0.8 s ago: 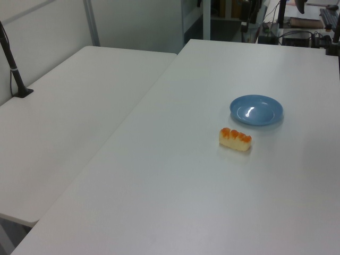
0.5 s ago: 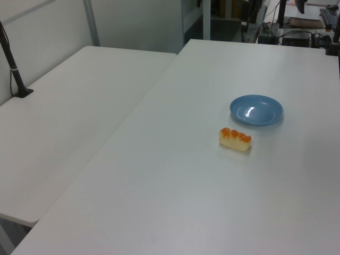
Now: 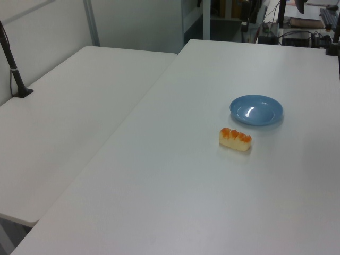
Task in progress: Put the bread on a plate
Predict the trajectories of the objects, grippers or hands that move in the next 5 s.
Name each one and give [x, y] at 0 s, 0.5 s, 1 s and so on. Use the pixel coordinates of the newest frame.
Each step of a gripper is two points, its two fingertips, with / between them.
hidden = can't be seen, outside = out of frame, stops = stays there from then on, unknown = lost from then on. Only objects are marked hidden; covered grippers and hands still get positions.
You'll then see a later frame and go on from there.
golden bread roll: [235, 140] [235, 140] [235, 140] [235, 140] [235, 140] [235, 140] [235, 140] [234, 140] [237, 128] [241, 106] [243, 95]
gripper: [252, 24]/[244, 32] [252, 24]/[244, 33] [243, 44]/[239, 53] [241, 73]/[238, 82] [232, 109]/[229, 120] [234, 118]/[231, 129] [233, 123]/[230, 134] [230, 133]/[227, 145] [231, 133]/[230, 140] [237, 105]/[236, 111] [236, 94]/[235, 99]

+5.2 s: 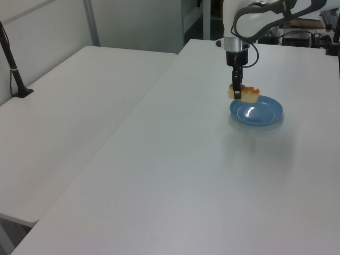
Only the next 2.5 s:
golden bread roll: [244, 93] [247, 93] [248, 108] stops
gripper: [238, 94]/[237, 99] [242, 93]/[241, 99] [243, 93]/[242, 101] [242, 86]/[240, 95] [246, 47]/[242, 56] [262, 32]/[260, 39]

